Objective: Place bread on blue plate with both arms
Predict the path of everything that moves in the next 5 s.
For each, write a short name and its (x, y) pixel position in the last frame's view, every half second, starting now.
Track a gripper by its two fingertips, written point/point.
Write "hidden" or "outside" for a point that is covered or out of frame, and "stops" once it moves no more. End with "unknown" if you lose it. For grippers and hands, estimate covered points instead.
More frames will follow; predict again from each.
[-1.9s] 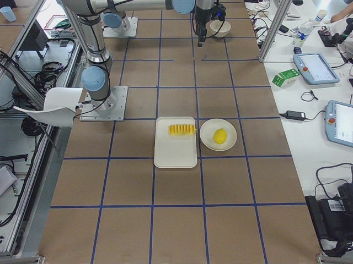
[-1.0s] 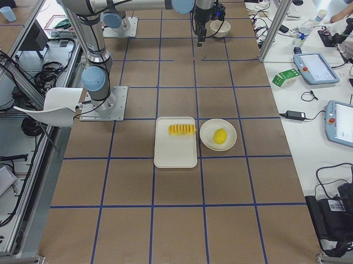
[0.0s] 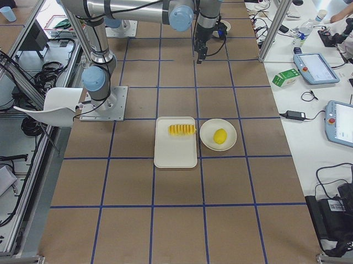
yellow ridged bread: (182, 130) (182, 130) (182, 130) (182, 130) (182, 130) (182, 130) (182, 130) (182, 127) (183, 121) (187, 103) (188, 87)
black robot gripper: (199, 64)/(201, 60) (196, 85)/(197, 81) (193, 107)/(194, 103) (189, 128)/(190, 124) (188, 131)/(189, 127) (187, 134)/(188, 129) (187, 136)/(188, 131) (186, 131)/(187, 126) (186, 122)/(188, 118) (191, 104)/(192, 101) (192, 88)/(193, 85)

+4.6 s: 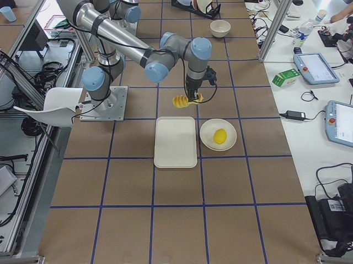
yellow ridged bread: (188, 101) (189, 85) (190, 69) (189, 64) (188, 62) (187, 61) (185, 61) (188, 59) (190, 56) (193, 54) (193, 56)
blue plate: (184, 1) hidden hidden hidden hidden hidden (202, 47) (200, 50) (197, 54) (194, 58) (194, 59)
black robot gripper: (192, 101)/(193, 98) (192, 86)/(194, 82) (193, 70)/(194, 67) (193, 64)/(194, 61) (192, 62)/(193, 59) (190, 62)/(191, 58) (188, 61)/(189, 58) (190, 59)/(191, 56) (193, 57)/(193, 54) stops

